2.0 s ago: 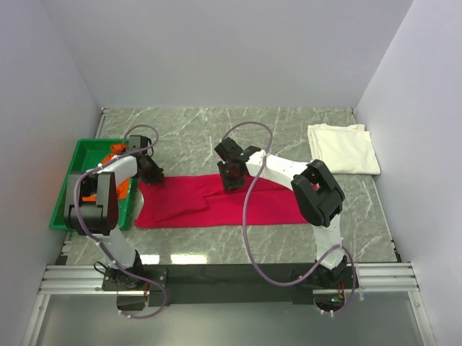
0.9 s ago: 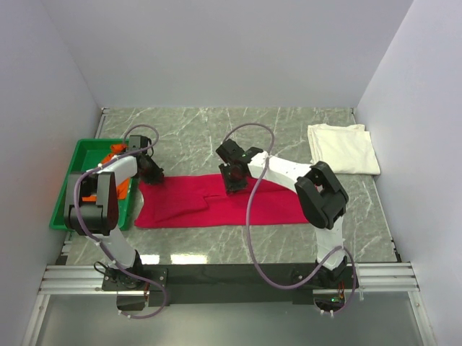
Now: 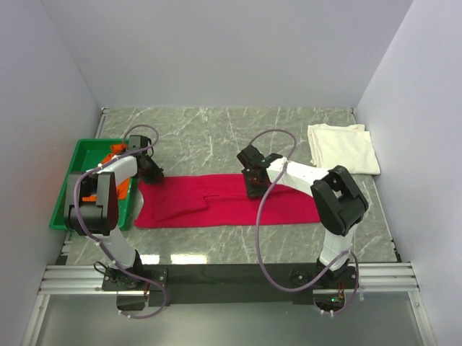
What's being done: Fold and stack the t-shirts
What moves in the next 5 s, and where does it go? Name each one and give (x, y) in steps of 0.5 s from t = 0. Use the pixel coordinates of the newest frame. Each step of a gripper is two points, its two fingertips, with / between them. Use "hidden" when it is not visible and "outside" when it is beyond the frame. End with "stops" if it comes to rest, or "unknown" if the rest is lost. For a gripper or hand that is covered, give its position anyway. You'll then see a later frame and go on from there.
robot's left gripper: (160, 181)/(162, 179) (160, 181)/(162, 179) (159, 181)/(162, 179) (158, 181)/(161, 178) (148, 172)/(154, 167) (151, 189)/(154, 185) (149, 177)/(157, 170) (160, 156)/(176, 143) (169, 193)/(184, 182) (172, 176)/(186, 166) (177, 144)/(192, 139)
robot's right gripper: (251, 198)/(255, 197) (277, 184)/(281, 184) (289, 190)/(294, 191) (305, 195)/(308, 197) (299, 170)/(305, 174) (304, 174)/(309, 178) (313, 177)/(318, 182) (288, 174)/(298, 178) (287, 192)/(295, 193) (277, 199)/(286, 199) (253, 226)/(261, 224)

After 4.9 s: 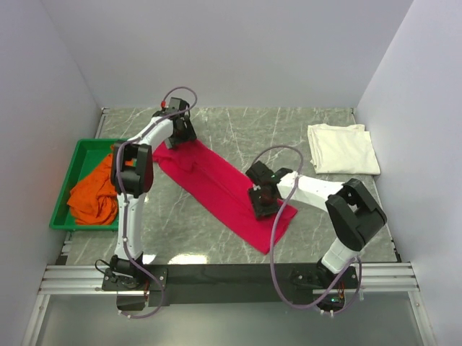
red t-shirt: (224, 194) (217, 188) (219, 188) (217, 184) (215, 182) (212, 181) (209, 184) stops
robot's left gripper: (175, 149)/(191, 143) (185, 134)/(201, 130) (189, 126)/(207, 121) (190, 128)/(207, 120) (201, 169)/(217, 162) (201, 163)/(217, 157) (191, 176)/(208, 171) (176, 172)/(196, 161) (185, 251)/(206, 243) (196, 262)/(210, 257) (196, 262)/(210, 257)
robot's right gripper: (257, 219)/(266, 217) (238, 242)/(246, 238) (232, 224)/(240, 221) (249, 219)/(254, 217) (247, 231)/(252, 229) (237, 235)/(242, 232) (227, 242)/(231, 240) (228, 225)/(237, 221) (256, 231)/(266, 229) (253, 230)/(262, 229) (256, 235)/(264, 234)

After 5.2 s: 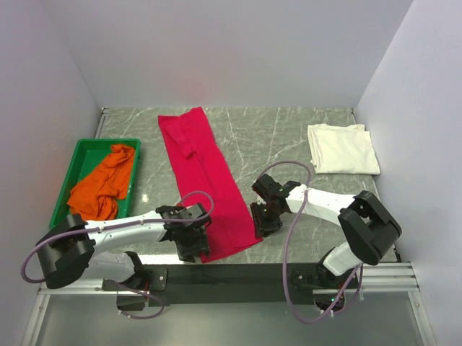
red t-shirt: (208, 185) (208, 185) (208, 187) (208, 196) (200, 178) (199, 173) stops
robot's left gripper: (194, 260)/(208, 256) (200, 260)/(202, 259) (203, 258)/(203, 258) (204, 265)/(204, 265) (181, 212)/(181, 212) (175, 190)/(175, 190) (174, 186)/(174, 186) (168, 187)/(174, 183) (188, 193)/(192, 191) (202, 208)/(202, 208) (202, 208)/(203, 208)
robot's right gripper: (256, 236)/(263, 236) (258, 238)/(260, 238) (260, 238)/(260, 238) (262, 239)/(262, 239) (236, 189)/(236, 189) (232, 175)/(232, 175) (229, 171)/(229, 171) (226, 170)/(228, 169) (221, 170)/(224, 169) (214, 183)/(216, 182) (205, 149)/(210, 148)

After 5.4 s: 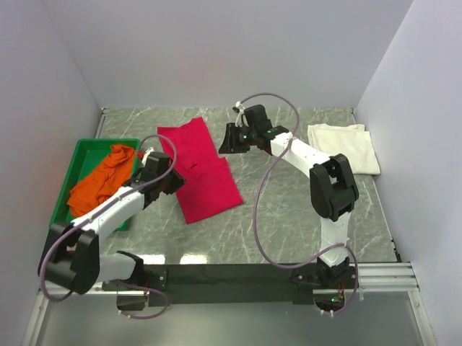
robot's left gripper: (184, 183)/(186, 181) (176, 181)/(177, 180) (169, 176)/(175, 170) (185, 215)/(186, 214) (182, 215)/(182, 215) (177, 216)/(178, 215) (166, 220)/(180, 207) (170, 219)/(182, 210) (176, 215)/(185, 209) (177, 216)/(188, 211) (185, 213)/(185, 213)
robot's right gripper: (219, 152)/(224, 152) (213, 165)/(217, 166) (215, 163)/(218, 164) (196, 203)/(196, 203) (205, 206)/(205, 206) (223, 198)/(223, 198) (230, 189)/(238, 190) (232, 203)/(241, 203) (228, 203)/(237, 202) (229, 204)/(236, 203) (234, 204)/(234, 204)

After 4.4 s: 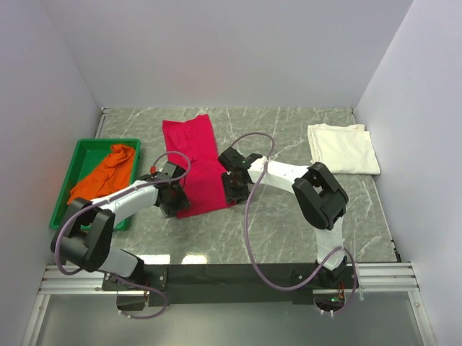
red t-shirt: (197, 167) (198, 167) (206, 186) (215, 221) (210, 211) (207, 206) (204, 201) (201, 197) (198, 195) stops
robot's left gripper: (177, 216)/(187, 210) (185, 213)/(185, 213) (199, 233)/(199, 233) (216, 286)/(216, 286) (195, 223)/(195, 223) (178, 209)/(178, 209) (175, 203)/(175, 203) (171, 199)/(171, 199) (161, 191)/(171, 182) (171, 187)/(177, 183) (179, 175)/(181, 174)
robot's right gripper: (228, 204)/(236, 203) (232, 204)/(232, 204) (249, 221)/(249, 221) (271, 249)/(271, 249) (246, 200)/(246, 200) (224, 178)/(224, 178) (216, 170)/(216, 170) (212, 169)/(212, 169) (212, 168)/(221, 165) (207, 178)/(212, 176) (213, 202)/(217, 203)

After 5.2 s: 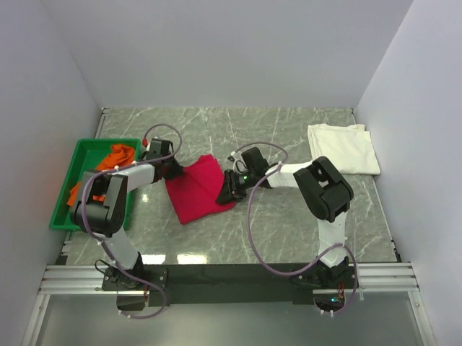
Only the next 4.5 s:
robot's left gripper: (180, 172)/(183, 170) (174, 161)/(178, 158) (169, 177)/(169, 177) (167, 172)/(172, 167) (187, 190)/(190, 187) (185, 217)/(185, 217) (176, 208)/(176, 208) (171, 204)/(176, 199) (175, 192)/(194, 186) (221, 192)/(235, 198)
robot's right gripper: (216, 202)/(220, 203) (200, 166)/(203, 166) (202, 168)/(204, 170) (215, 159)/(217, 160) (218, 180)/(218, 180) (229, 203)/(229, 203) (227, 200)/(227, 200) (207, 210)/(207, 210) (225, 180)/(233, 180) (269, 190)/(287, 196)

